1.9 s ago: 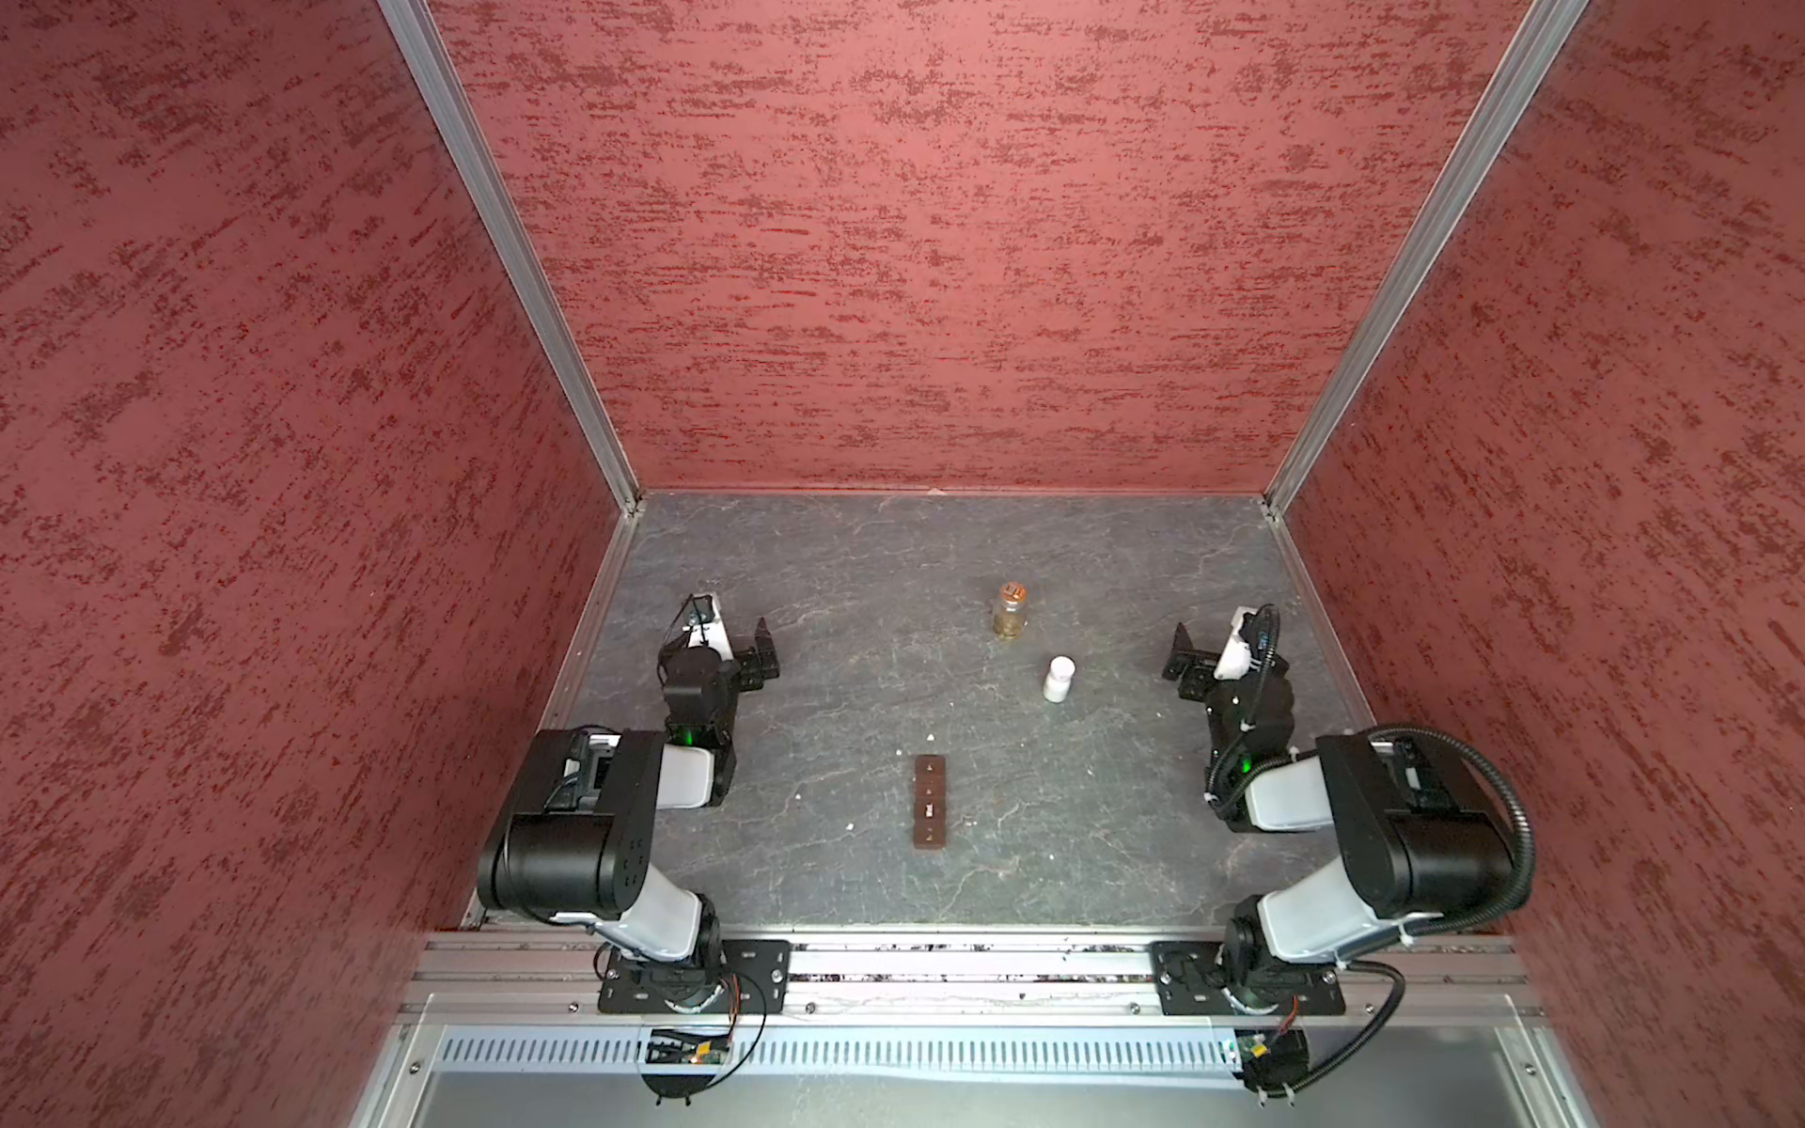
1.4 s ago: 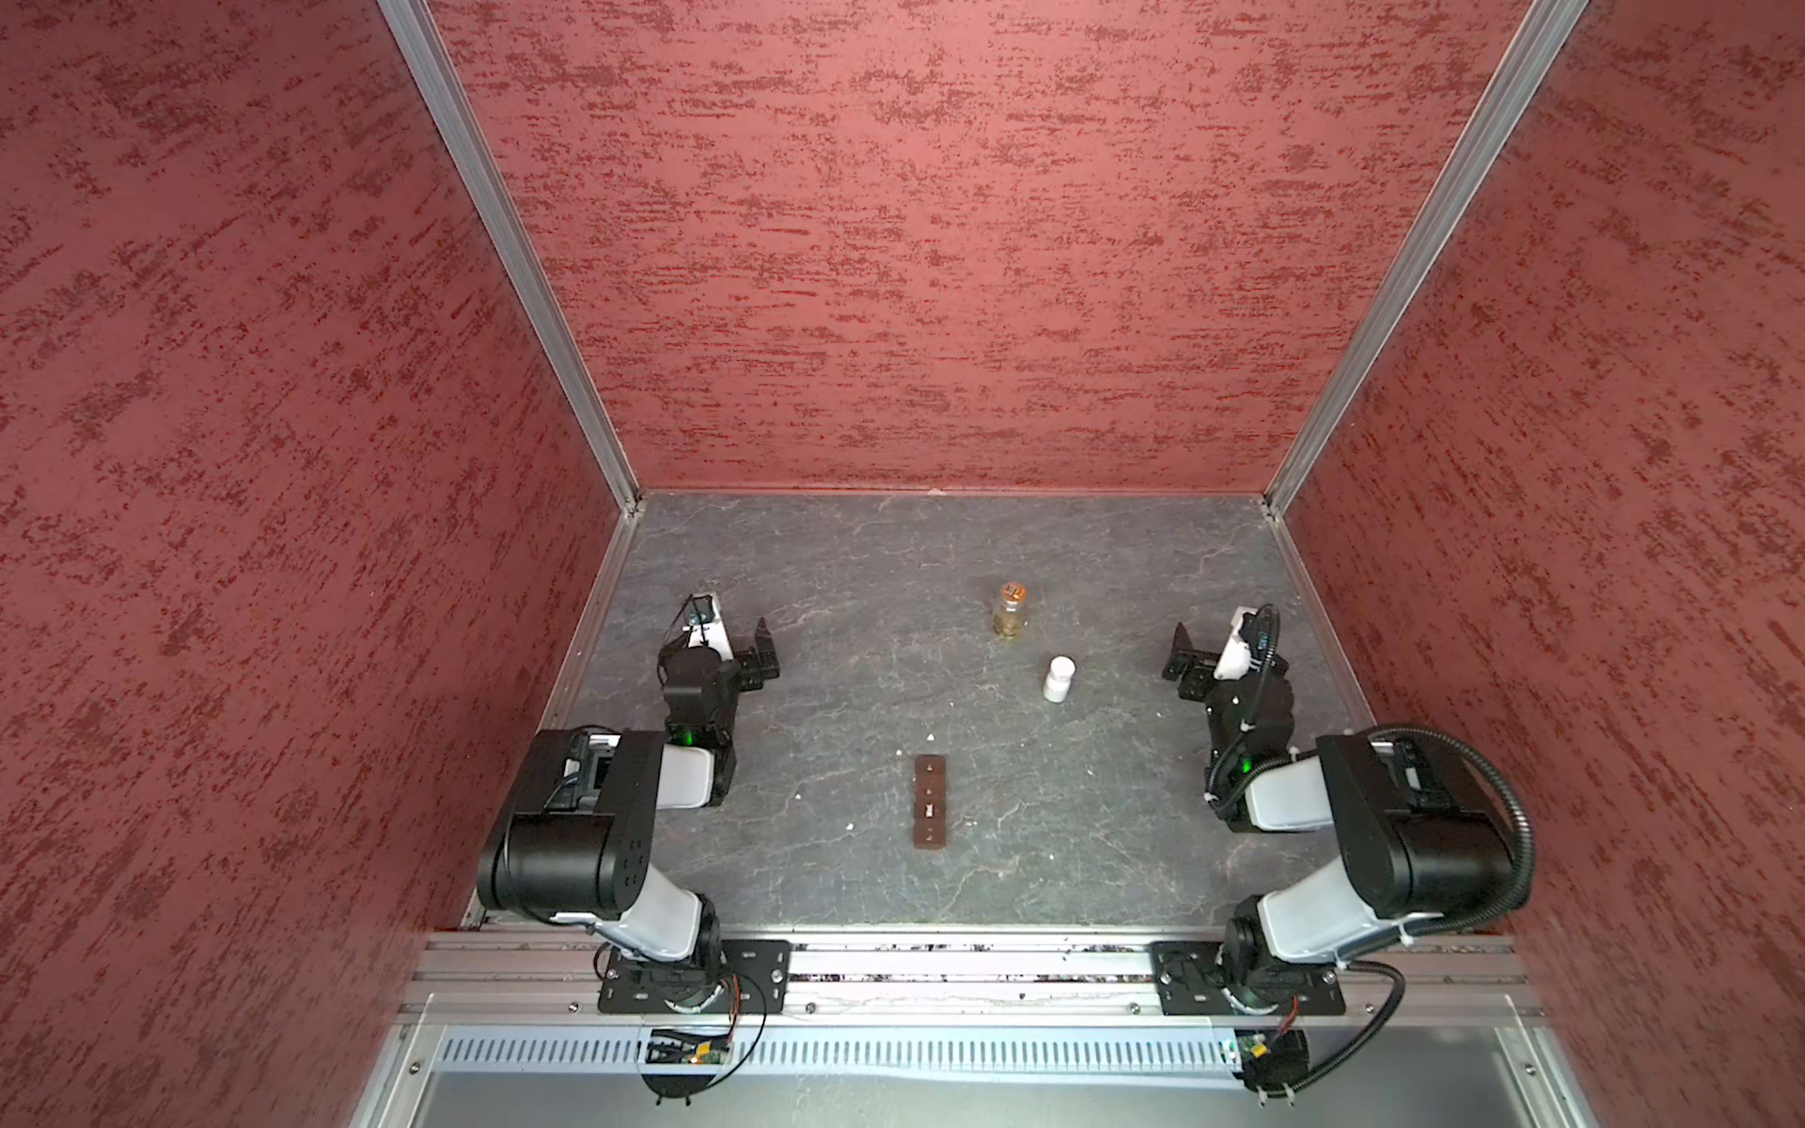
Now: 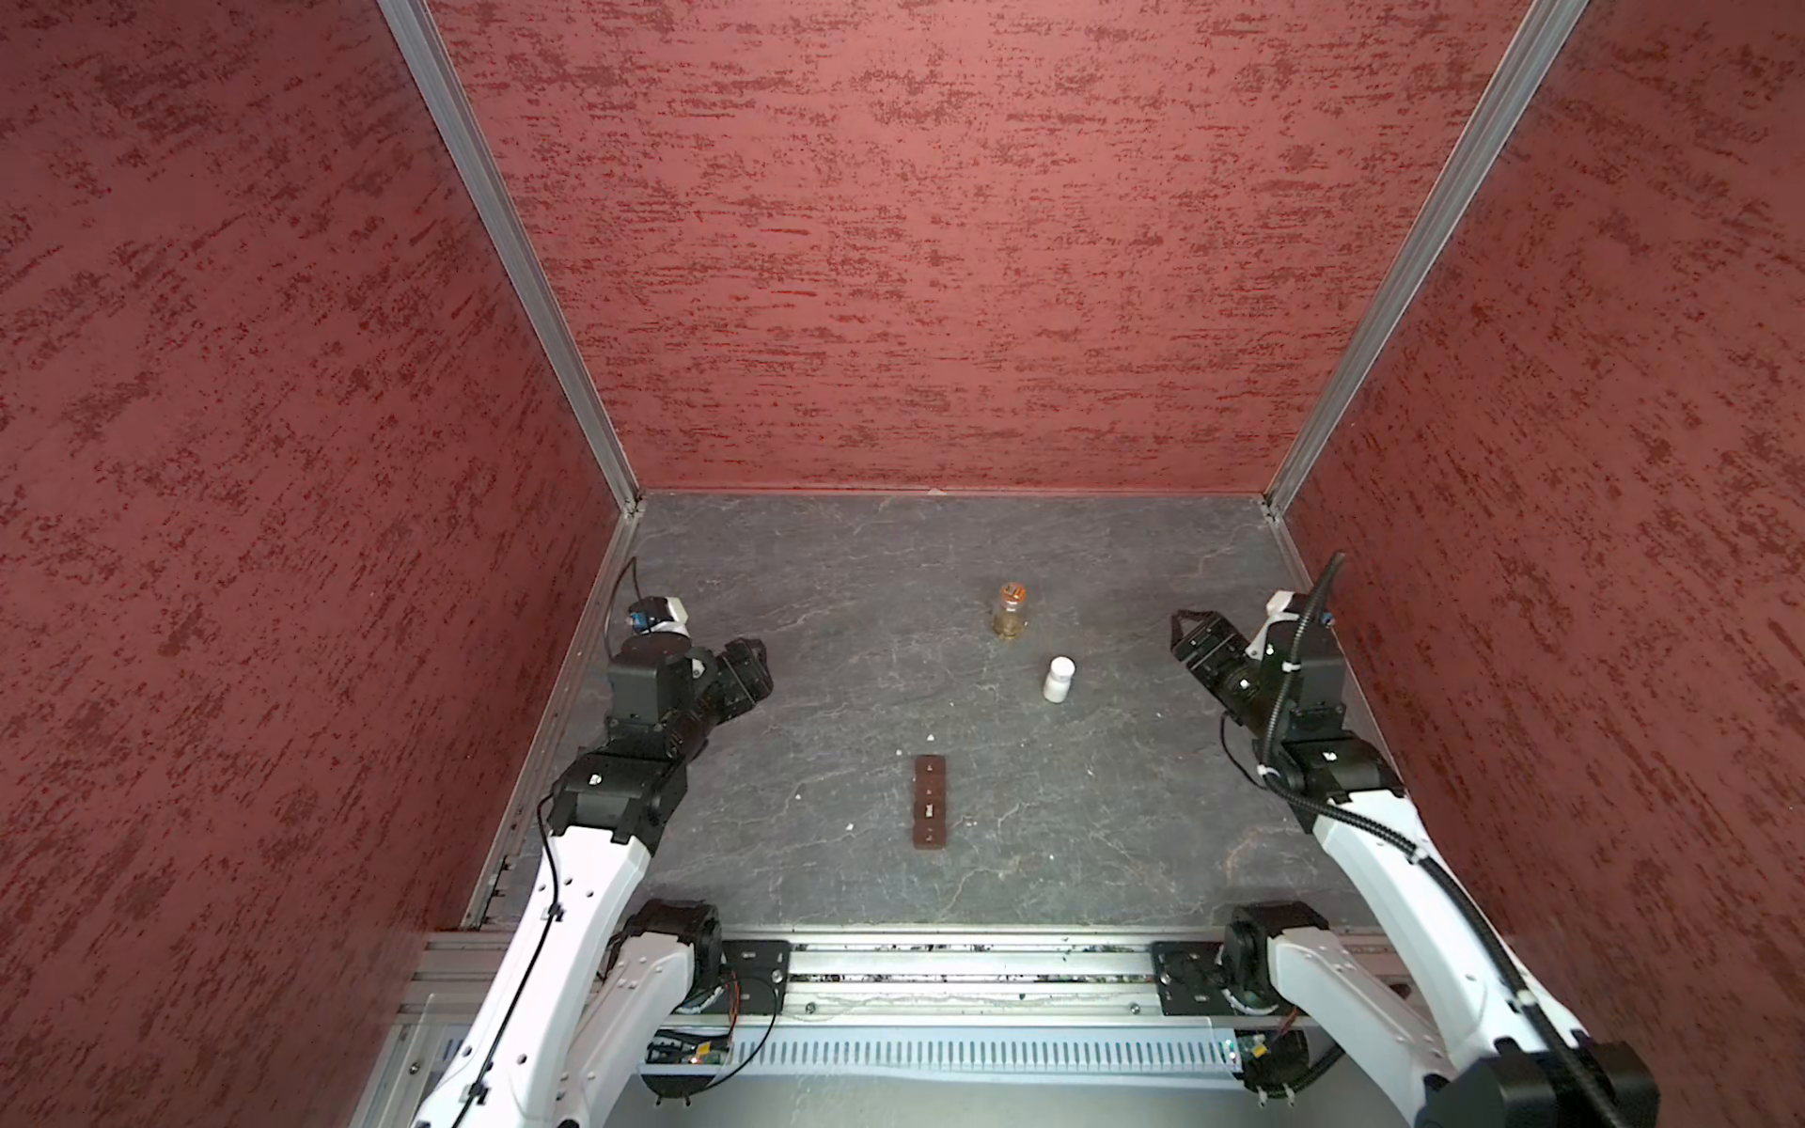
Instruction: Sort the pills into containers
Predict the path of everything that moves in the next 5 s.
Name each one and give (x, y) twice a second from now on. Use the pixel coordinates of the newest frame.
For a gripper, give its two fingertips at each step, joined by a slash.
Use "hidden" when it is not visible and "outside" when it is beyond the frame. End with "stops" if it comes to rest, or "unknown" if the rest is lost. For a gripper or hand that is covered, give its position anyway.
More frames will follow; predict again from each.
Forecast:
robot's left gripper: (709, 672)/(762, 648) (796, 768)/(851, 753) (785, 771)/(838, 750) (771, 782)/(821, 756) (776, 783)/(829, 757) (777, 781)/(830, 756) (777, 781)/(830, 755) (779, 783)/(832, 758) (787, 781)/(838, 757) (810, 765)/(853, 746) (846, 764)/(880, 752)
robot's right gripper: (1172, 616)/(1208, 653) (1020, 744)/(1062, 765) (887, 793)/(937, 798) (903, 808)/(955, 814) (909, 824)/(958, 829) (906, 827)/(949, 830) (912, 831)/(949, 832) (915, 832)/(947, 833) (916, 830)/(947, 832) (920, 827)/(949, 828) (926, 816)/(956, 815)

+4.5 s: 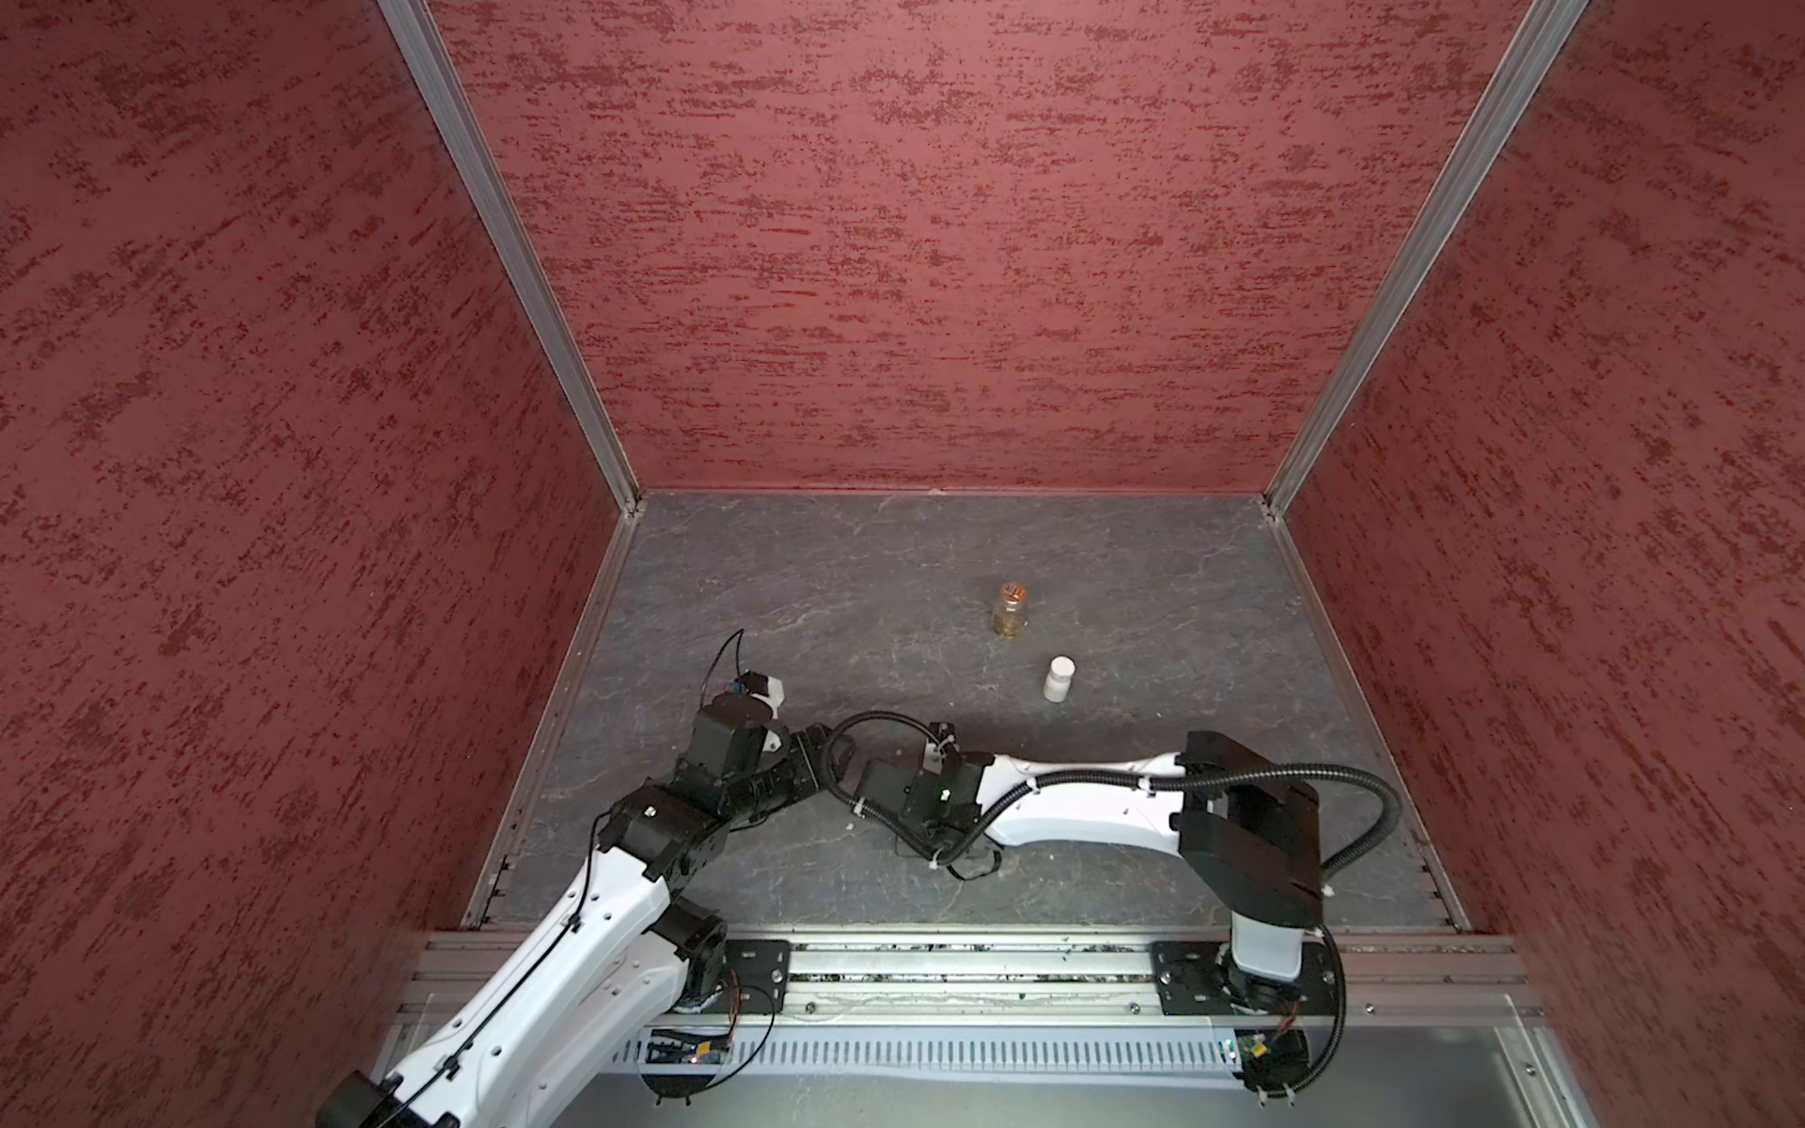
robot's left gripper: (810, 765)/(853, 746) (846, 764)/(880, 752) (902, 742)/(933, 735) (942, 726)/(969, 721) (961, 727)/(981, 723) (968, 728)/(980, 725) (971, 727)/(980, 725) (961, 716)/(969, 713) stops
robot's right gripper: (920, 827)/(949, 828) (926, 816)/(956, 815) (950, 775)/(979, 774) (959, 767)/(987, 767) (958, 766)/(986, 765) (960, 767)/(988, 765) (955, 768)/(993, 765) (967, 756)/(1008, 756) (954, 748)/(989, 750) stops

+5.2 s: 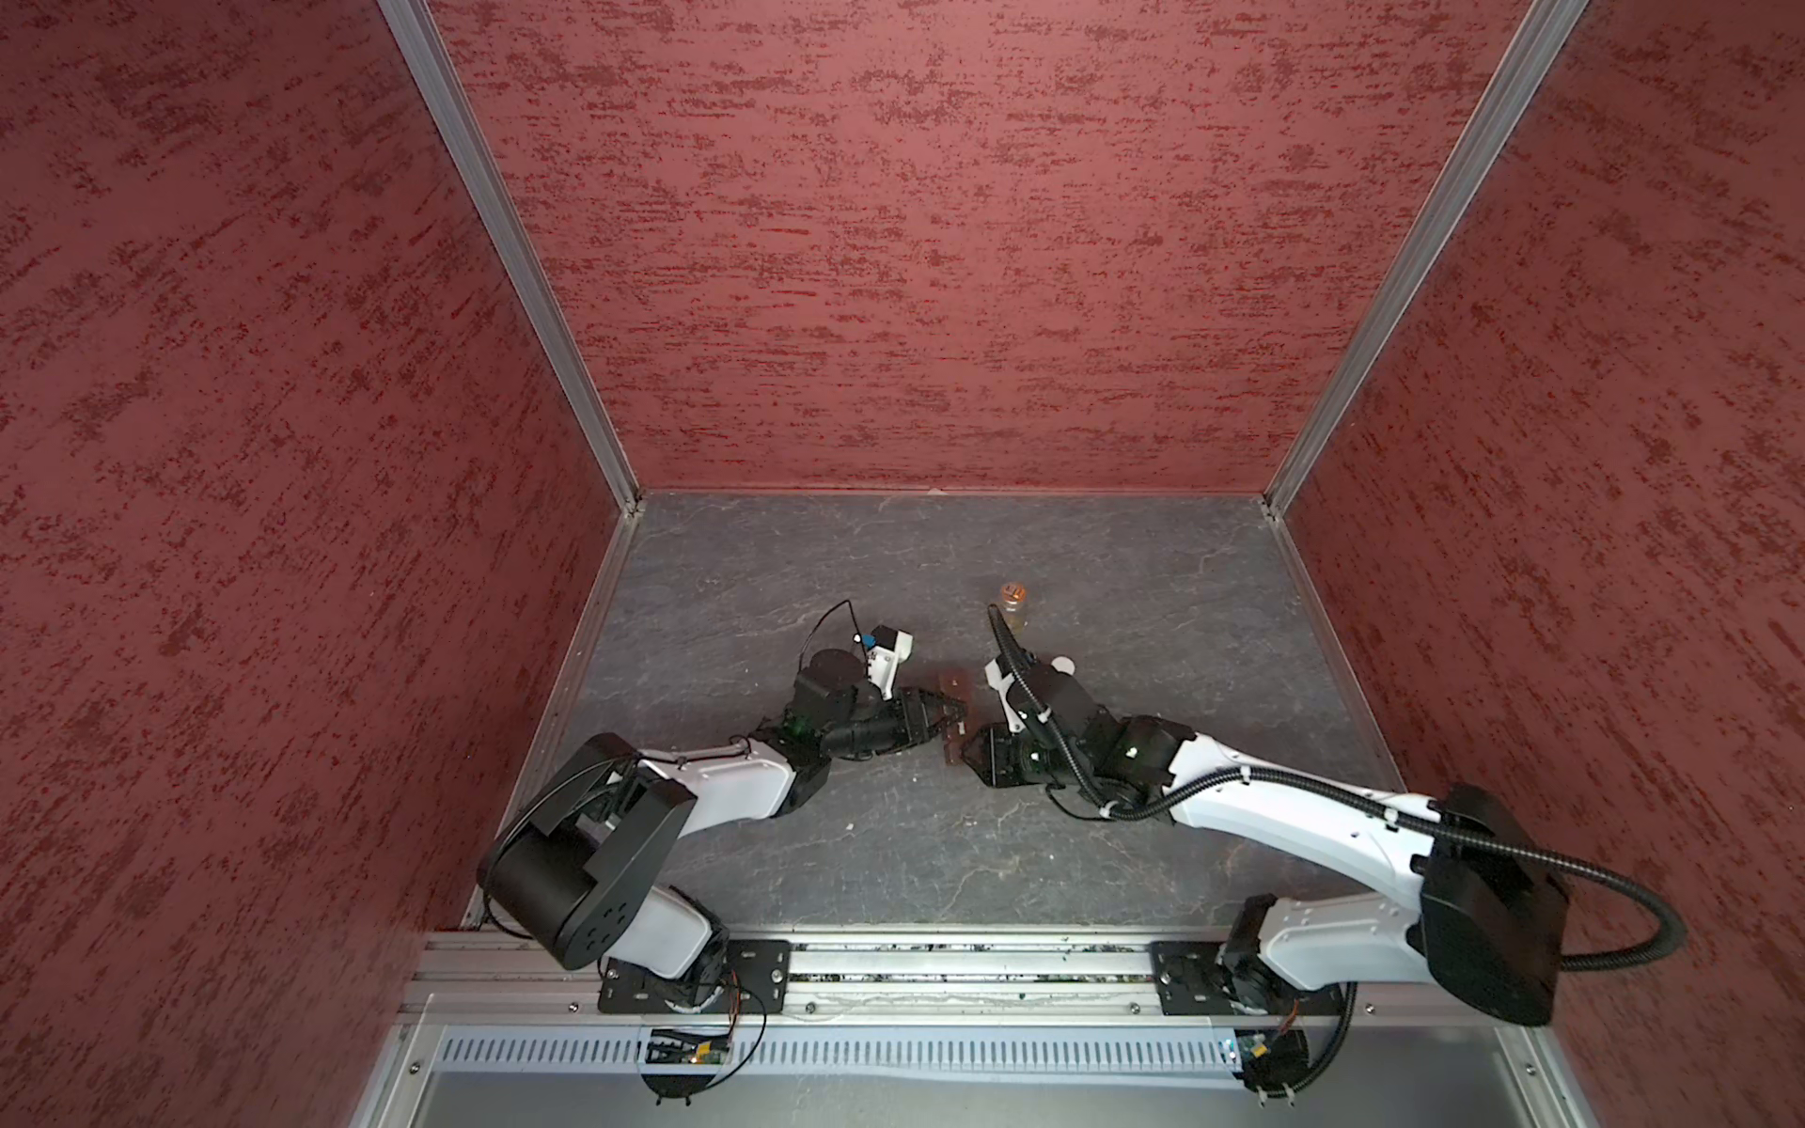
brown pill organizer: (953, 719) (948, 723) (942, 728) (945, 730) (959, 730) (976, 728) stops
robot's left gripper: (956, 713)/(965, 710) (953, 716)/(962, 712) (953, 716)/(962, 713) (953, 718)/(961, 714) (958, 729)/(968, 725) (980, 724)/(989, 720) (981, 732)/(991, 727) (984, 727)/(994, 723) stops
robot's right gripper: (959, 756)/(977, 754) (935, 751)/(955, 748) (914, 762)/(934, 758) (922, 754)/(948, 749) (997, 691)/(1032, 690) (1020, 704)/(1057, 706) (1025, 712)/(1062, 715) stops

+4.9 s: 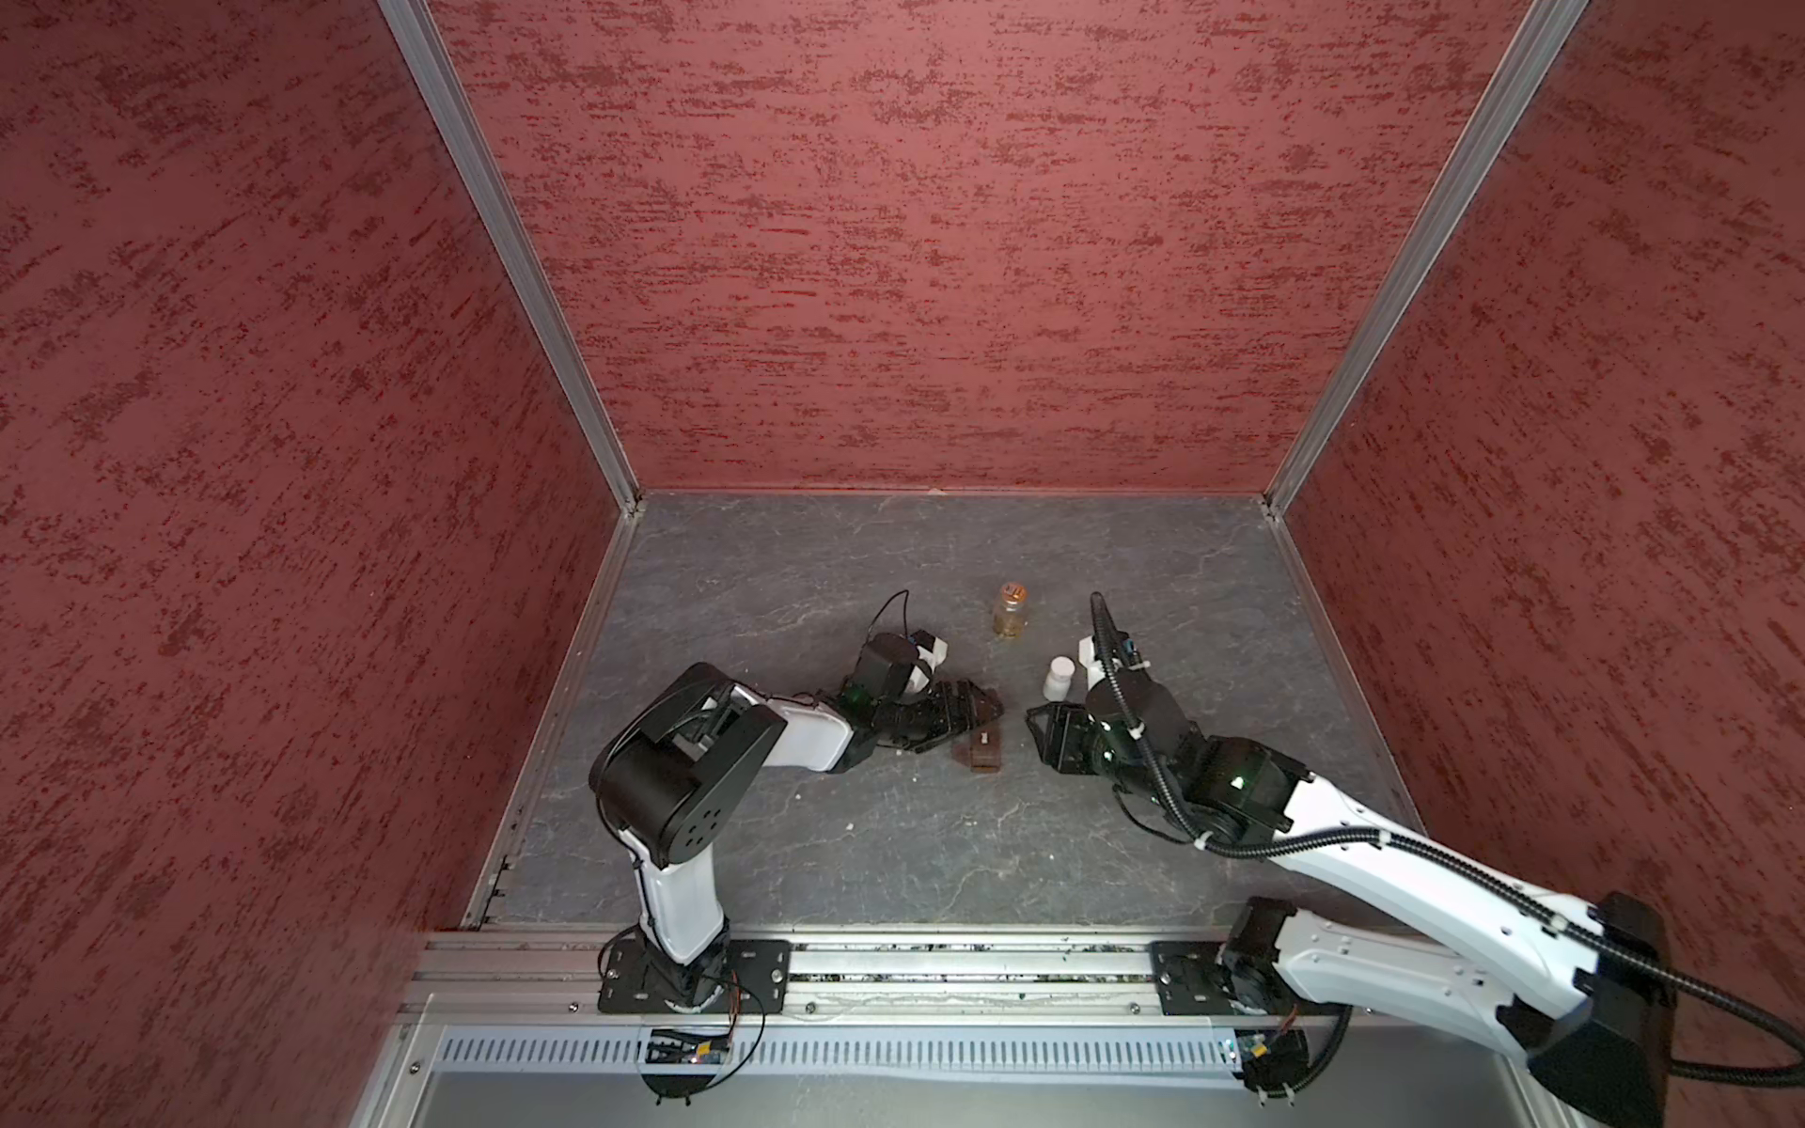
robot's left gripper: (963, 726)/(1000, 711) (940, 718)/(983, 707) (879, 672)/(931, 676) (854, 687)/(907, 700) (861, 679)/(913, 696) (864, 680)/(916, 697) (865, 681)/(917, 698) (866, 679)/(919, 697) (889, 685)/(945, 715) (961, 687)/(1001, 751) (999, 681)/(1025, 744)
robot's right gripper: (1029, 716)/(1065, 719) (1036, 701)/(1074, 707) (1055, 631)/(1096, 645) (1060, 648)/(1097, 661) (1048, 656)/(1081, 668) (1049, 658)/(1078, 668) (1055, 663)/(1078, 671) (1058, 663)/(1078, 670) (1066, 648)/(1088, 657) (1052, 650)/(1072, 658) (1052, 674)/(1071, 682)

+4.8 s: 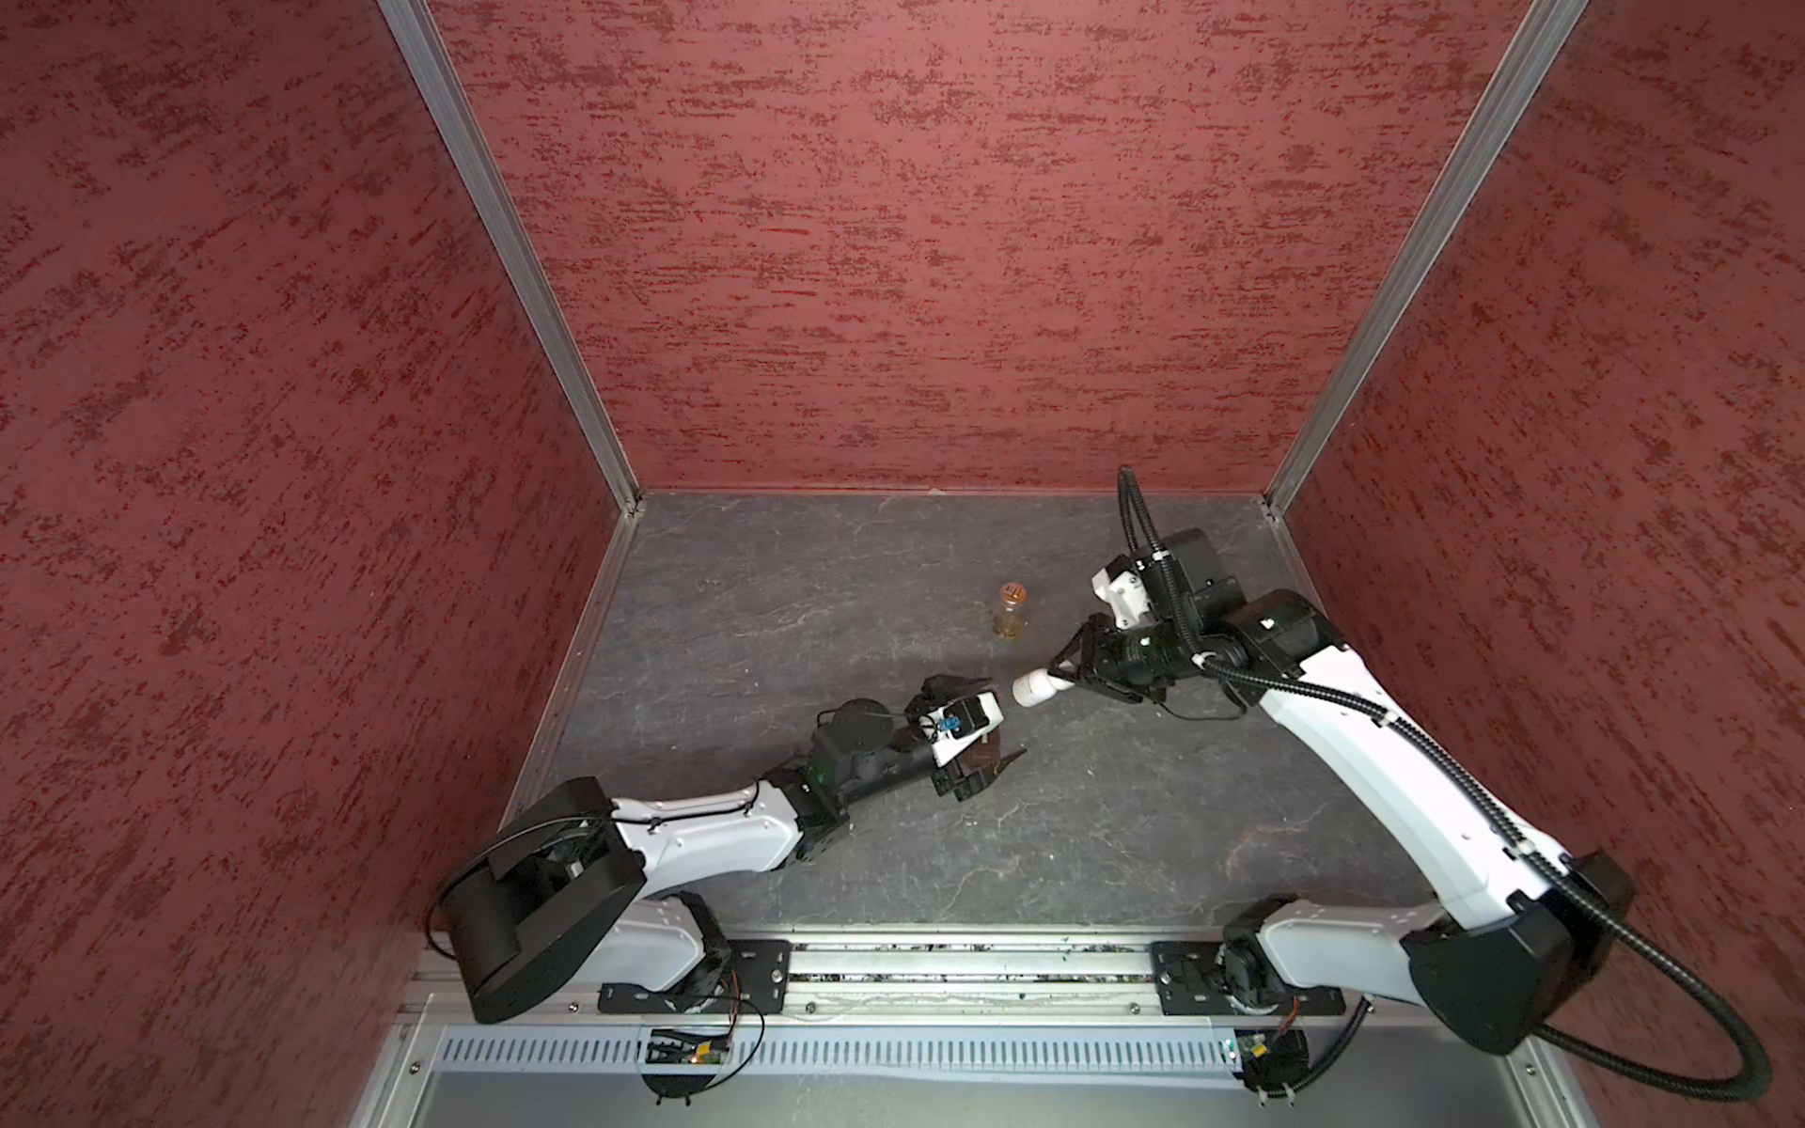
white pill bottle: (1038, 685) (1038, 694) (1038, 696) (1038, 697) (1035, 697) (1015, 701) (994, 722) (997, 713) (1003, 674) (1010, 655) (1011, 658)
robot's left gripper: (992, 683)/(1022, 748) (1005, 676)/(1029, 733) (1021, 681)/(1037, 727) (1027, 684)/(1040, 724) (1026, 688)/(1035, 714) (1011, 688)/(1020, 714) (991, 720)/(999, 746) (991, 710)/(1000, 737) (982, 669)/(996, 692) (992, 645)/(1008, 665) (993, 646)/(1009, 666)
robot's right gripper: (1052, 669)/(1071, 677) (1053, 678)/(1072, 686) (1049, 680)/(1068, 688) (1047, 682)/(1066, 689) (1044, 680)/(1063, 687) (1027, 684)/(1045, 687) (1004, 725)/(1020, 714) (994, 728)/(1027, 703) (1039, 627)/(1077, 640) (1024, 627)/(1058, 651) (1018, 636)/(1039, 651)

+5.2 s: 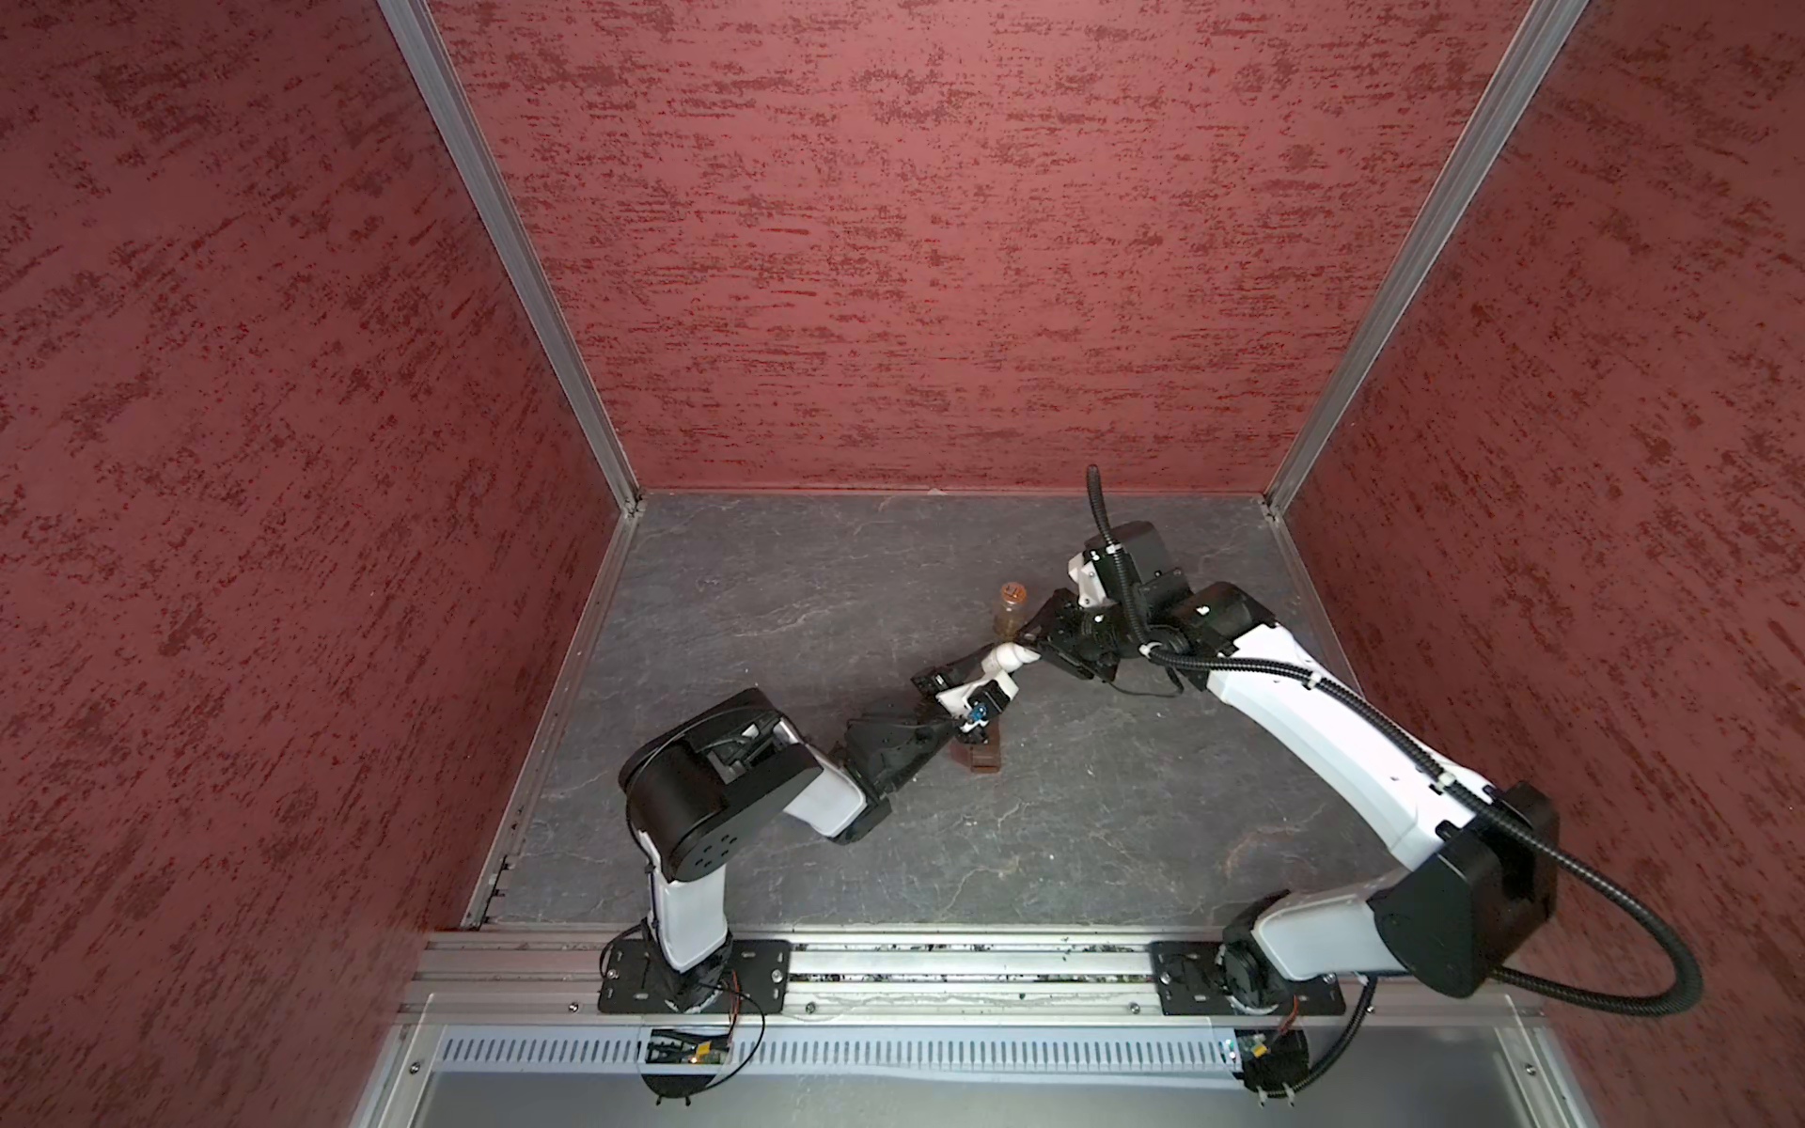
white pill bottle: (1010, 660) (1004, 691) (1001, 725) (1006, 709) (1011, 691) (1011, 653) (1013, 641) (1015, 645) (1012, 657) (1008, 676) (1010, 702)
robot's left gripper: (993, 646)/(1009, 666) (993, 683)/(1005, 707) (1001, 713)/(1010, 740) (1002, 712)/(1012, 739) (998, 703)/(1008, 729) (988, 636)/(1004, 656) (995, 630)/(1010, 649) (998, 631)/(1013, 651) (998, 632)/(1013, 651) (993, 663)/(1007, 686) (997, 693)/(1009, 719)
robot's right gripper: (1018, 638)/(1035, 649) (1010, 681)/(1027, 681) (1014, 721)/(1027, 708) (1012, 721)/(1033, 700) (1019, 666)/(1061, 645) (1040, 608)/(1076, 624) (1022, 617)/(1053, 637) (1028, 625)/(1053, 641) (1026, 627)/(1043, 639) (1023, 661)/(1040, 662) (1030, 698)/(1043, 684)

